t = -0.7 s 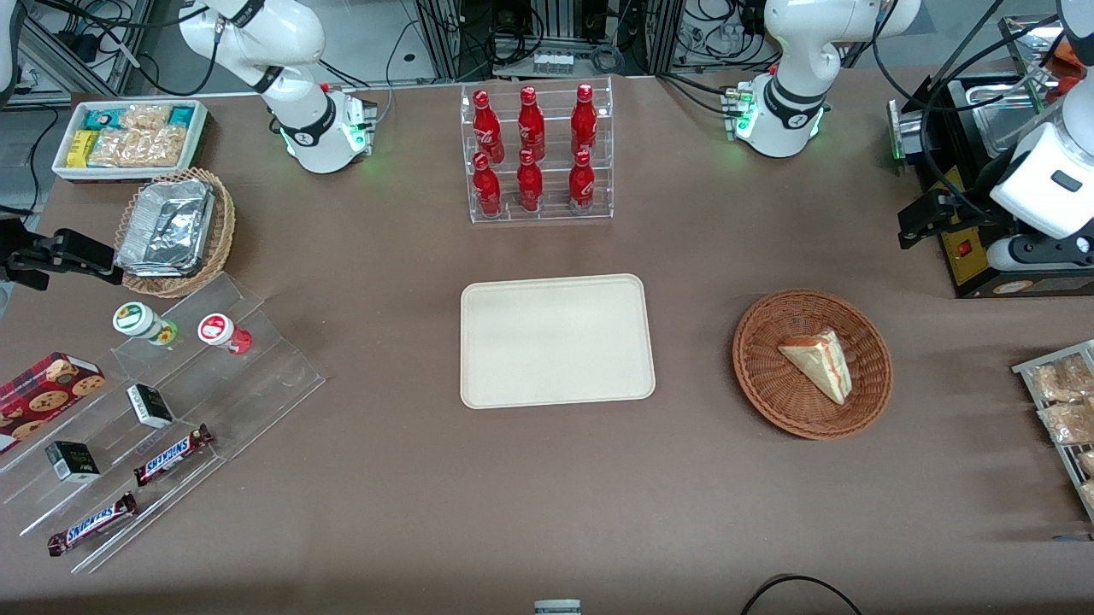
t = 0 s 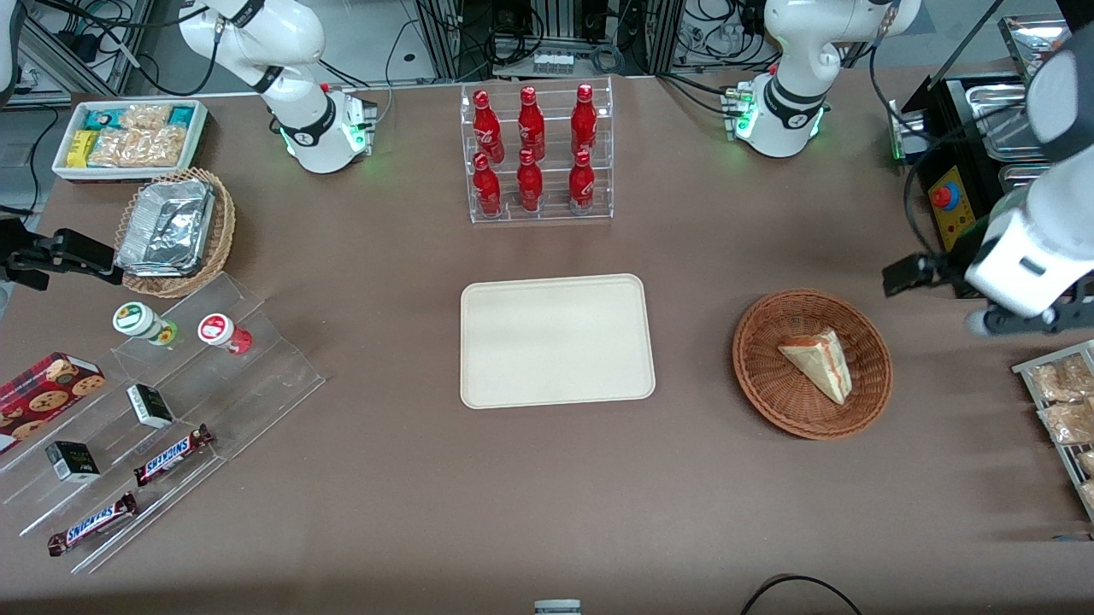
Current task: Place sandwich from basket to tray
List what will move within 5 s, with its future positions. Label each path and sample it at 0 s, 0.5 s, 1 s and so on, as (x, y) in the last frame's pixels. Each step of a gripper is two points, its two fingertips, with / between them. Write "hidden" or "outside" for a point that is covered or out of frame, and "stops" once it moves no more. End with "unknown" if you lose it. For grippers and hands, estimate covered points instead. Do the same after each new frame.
triangular sandwich: (820, 364) (820, 364) (820, 364) (820, 364) (820, 364) (821, 364) (823, 363) (826, 363) (796, 361) (727, 359) (629, 349)
gripper: (889, 292)/(955, 285) (855, 339)/(911, 325) (830, 352)/(877, 333) (820, 356)/(862, 334) (811, 355)/(850, 332) (805, 355)/(842, 331) (804, 355)/(832, 337) (819, 351)/(831, 344) (798, 340)/(806, 336) (716, 321)/(726, 320) (620, 312)/(629, 312)

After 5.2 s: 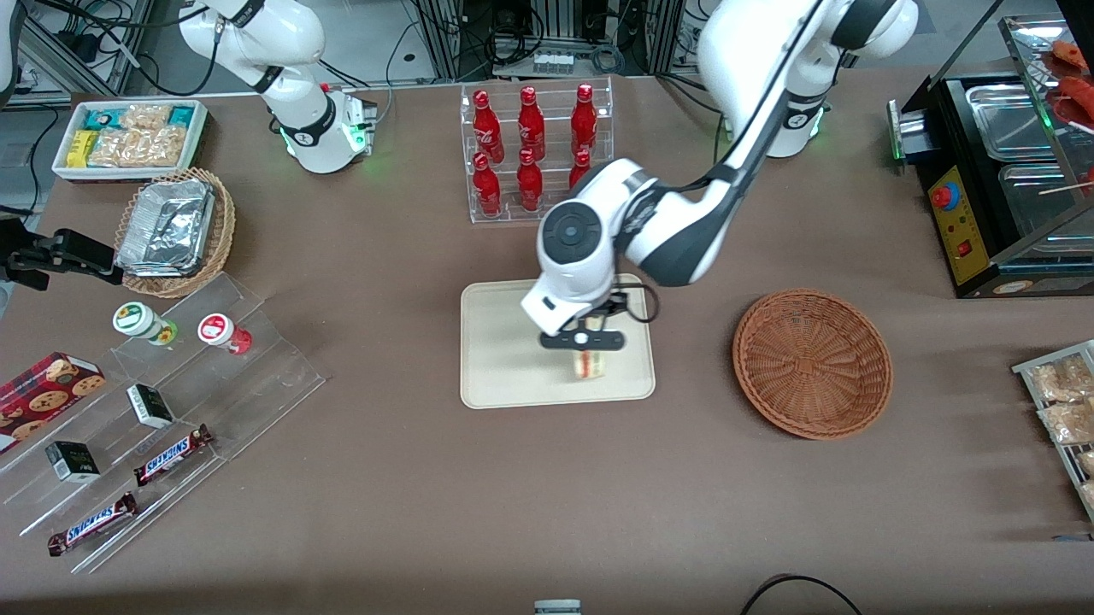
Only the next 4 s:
triangular sandwich: (586, 347) (551, 342) stops
gripper: (586, 316)/(594, 316) (547, 318)/(555, 318) (544, 319)/(557, 319) (532, 323)/(578, 319) (606, 321)/(662, 307) (728, 327)/(788, 308) (841, 321)/(904, 308) (891, 300)/(955, 291) (895, 269)/(960, 264)

